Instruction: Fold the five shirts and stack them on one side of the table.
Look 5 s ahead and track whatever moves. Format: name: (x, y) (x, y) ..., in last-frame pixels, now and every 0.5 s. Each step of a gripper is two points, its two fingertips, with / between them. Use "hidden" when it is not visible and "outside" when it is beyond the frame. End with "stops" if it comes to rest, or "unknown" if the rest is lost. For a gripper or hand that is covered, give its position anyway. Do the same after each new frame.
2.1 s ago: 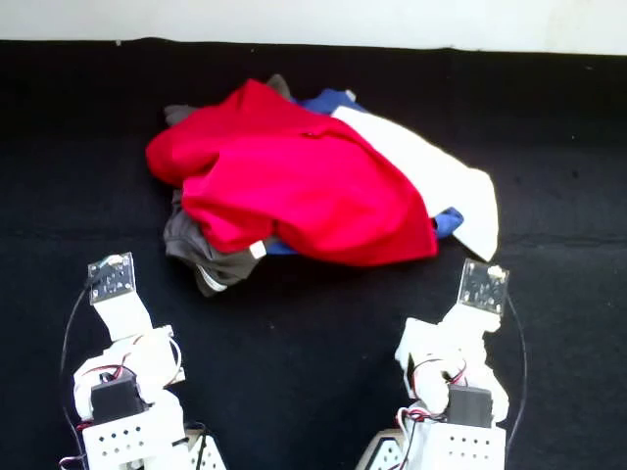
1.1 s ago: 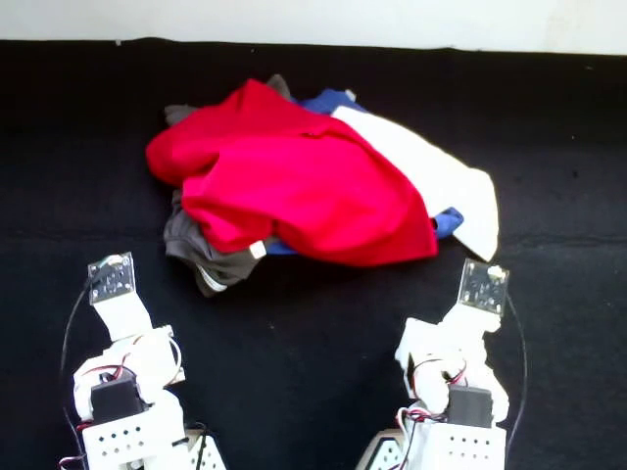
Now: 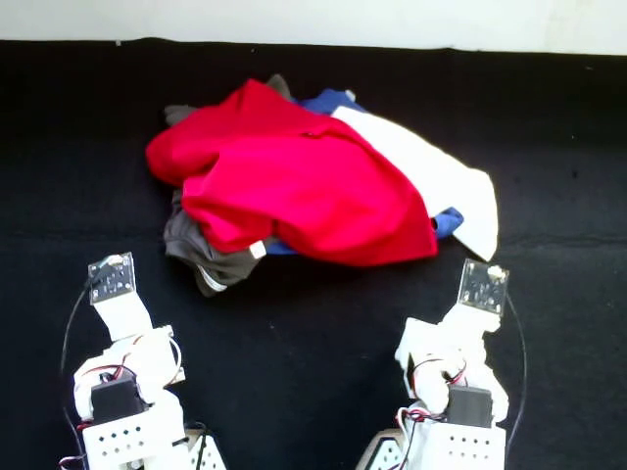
red shirt: (292, 179) (292, 179) (292, 179) (292, 179) (292, 179) (292, 179) (292, 179) (267, 186) (236, 194) (89, 230) (15, 268)
white shirt: (402, 178) (402, 178) (402, 178) (402, 178) (402, 178) (402, 178) (402, 178) (381, 183) (356, 189) (208, 215) (118, 242)
dark gray shirt: (221, 189) (221, 189) (221, 189) (221, 189) (221, 189) (221, 189) (221, 189) (217, 188) (211, 186) (188, 180) (183, 178)
left gripper: (155, 342)/(146, 345) (155, 342)/(146, 345) (177, 342)/(168, 343) (205, 346)/(196, 345) (197, 321)/(188, 320) (187, 272)/(169, 269) (218, 207)/(164, 200) (199, 193)/(159, 188) (168, 192)/(155, 191) (55, 192)/(47, 195) outside

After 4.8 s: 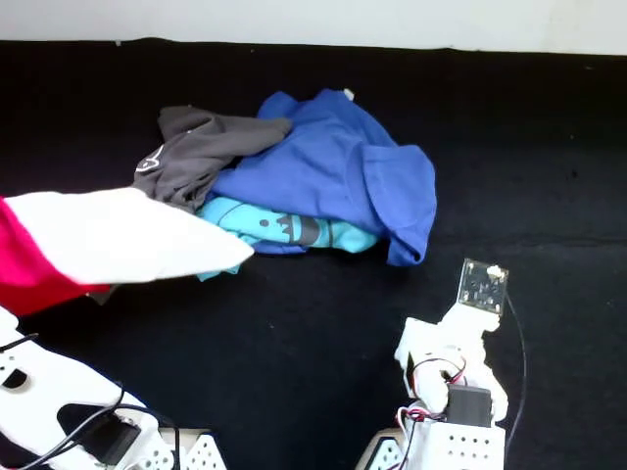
red shirt: (14, 264) (16, 272) (16, 272) (16, 272) (12, 326) hidden hidden hidden hidden hidden hidden
white shirt: (116, 237) (122, 249) (122, 249) (122, 249) (56, 294) (56, 331) stops
dark gray shirt: (183, 178) (183, 178) (183, 178) (183, 178) (57, 221) (55, 248) (63, 252) (63, 252) (63, 252) (60, 258) (59, 261)
turquoise shirt: (267, 229) (267, 229) (267, 229) (267, 229) (267, 229) (267, 229) (267, 229) (266, 224) (244, 214) (114, 214) (65, 230)
royal blue shirt: (331, 176) (331, 176) (331, 176) (331, 176) (331, 176) (331, 176) (331, 176) (330, 176) (321, 178) (218, 198) (161, 208)
left gripper: outside (12, 223)/(0, 241) (189, 186)/(145, 180) (163, 195)/(154, 194) outside outside (213, 258)/(176, 234) (204, 234)/(184, 221) (170, 204)/(162, 200) outside (10, 283)/(0, 269)

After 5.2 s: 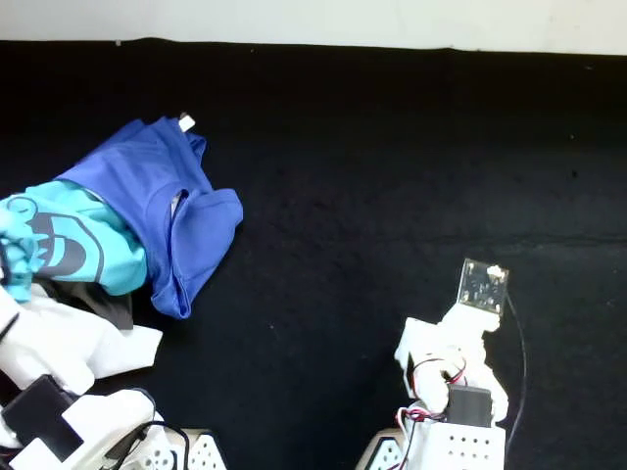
white shirt: (56, 331) (56, 331) (56, 331) (57, 333) (58, 334) (60, 336) (60, 336) (60, 336) (59, 337) (52, 350) (41, 370)
dark gray shirt: (59, 261) (59, 261) (59, 261) (59, 261) (59, 261) (59, 261) (59, 261) (59, 261) (56, 263) (48, 265) (36, 267)
turquoise shirt: (72, 236) (72, 236) (72, 236) (77, 240) (82, 244) (86, 249) (92, 257) (92, 257) (83, 266) (67, 281) (49, 296)
royal blue shirt: (162, 209) (162, 209) (162, 209) (190, 193) (218, 178) (247, 163) (282, 217) (285, 256) (280, 255) (264, 254) (241, 254)
left gripper: (10, 283)/(0, 269) (83, 261)/(57, 245) (157, 240)/(114, 221) (230, 199)/(198, 185) (303, 159)/(283, 149) (376, 118)/(367, 114) (432, 198)/(388, 168) (272, 187)/(235, 162) (177, 260)/(131, 236) (114, 291)/(64, 270) (68, 304)/(20, 287)
right gripper: (430, 335)/(439, 338) (427, 325)/(436, 328) (423, 314)/(434, 318) (424, 315)/(435, 319) (425, 316)/(435, 319) (425, 316)/(436, 319) (425, 316)/(436, 319) (425, 316)/(436, 319) (438, 283)/(456, 300) (389, 276)/(413, 279) (304, 278)/(335, 251)

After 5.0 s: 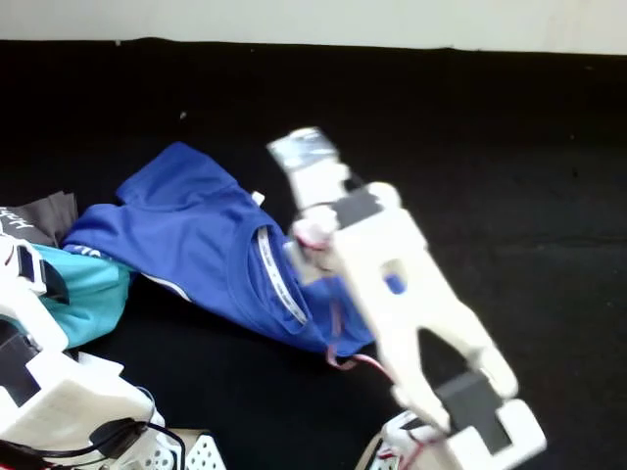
turquoise shirt: (49, 296) (49, 296) (49, 296) (62, 292) (71, 290) stops
royal blue shirt: (241, 254) (241, 254) (241, 249) (305, 221) (356, 227) (378, 262) (379, 265) (377, 257) (374, 250) (382, 216) (390, 199)
left gripper: (68, 304)/(20, 287) (68, 304)/(20, 287) (68, 304)/(20, 287) (84, 301)/(33, 283) (97, 287)/(43, 266) (139, 251)/(88, 231) (216, 260)/(188, 240) (211, 247)/(191, 233) (205, 234)/(194, 227) (192, 207)/(184, 202) (201, 184)/(192, 180)
right gripper: (304, 278)/(335, 251) (241, 267)/(265, 232) (249, 234)/(257, 227) (340, 191)/(349, 186) (420, 197)/(429, 193) (463, 258)/(475, 253) (452, 230)/(479, 221) (428, 203)/(452, 193) (405, 175)/(425, 165) (448, 106)/(462, 100) (496, 93)/(506, 92)

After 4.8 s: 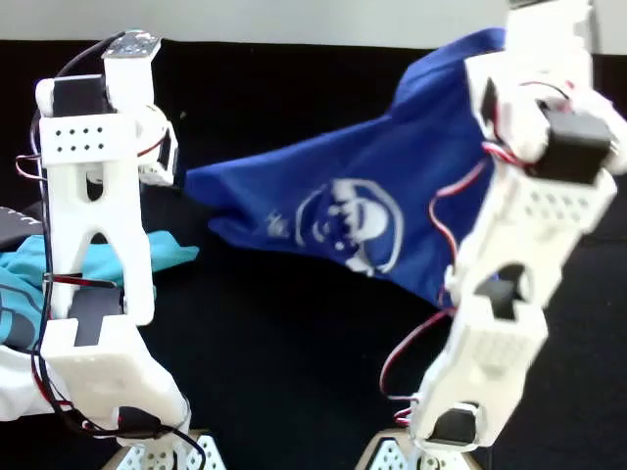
royal blue shirt: (392, 186) (387, 219) (383, 252) (385, 249) (390, 236) (394, 224) (398, 194) (402, 164) (370, 186) (396, 166) (370, 227)
left gripper: (182, 184)/(173, 180) (229, 184)/(220, 180) (276, 183)/(266, 179) (261, 172)/(251, 168) (230, 157)/(221, 154) (200, 143)/(191, 140) (166, 116)/(157, 113) (131, 89)/(123, 86) (92, 89)/(83, 86) (87, 93)/(77, 90) (50, 136)/(39, 130)
right gripper: (500, 47)/(509, 46) (490, 163)/(501, 162) (481, 279)/(492, 278) (503, 260)/(514, 260) (533, 207)/(544, 208) (563, 154)/(574, 157) outside outside outside outside outside

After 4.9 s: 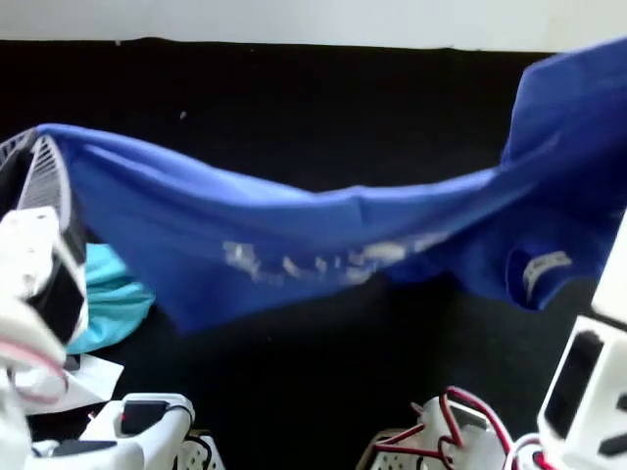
royal blue shirt: (367, 223) (380, 244) (369, 285) (379, 254) (373, 201) (361, 202) (359, 228) (359, 243) (362, 258) (364, 265) (364, 265)
left gripper: (46, 135)/(34, 129) (68, 138)/(57, 133) (59, 170)/(47, 165) (109, 140)/(98, 135) (179, 84)/(170, 81) (200, 93)/(191, 90) (206, 134)/(197, 131) (200, 170)/(192, 167) (190, 235)/(182, 231) (196, 289)/(188, 285) (197, 303)/(188, 299)
right gripper: outside outside outside (618, 29)/(625, 32) (565, 16)/(575, 18) (519, 31)/(528, 31) (486, 103)/(495, 103) (479, 158)/(489, 158) (491, 228)/(501, 228) (491, 290)/(501, 292) (487, 299)/(498, 301)

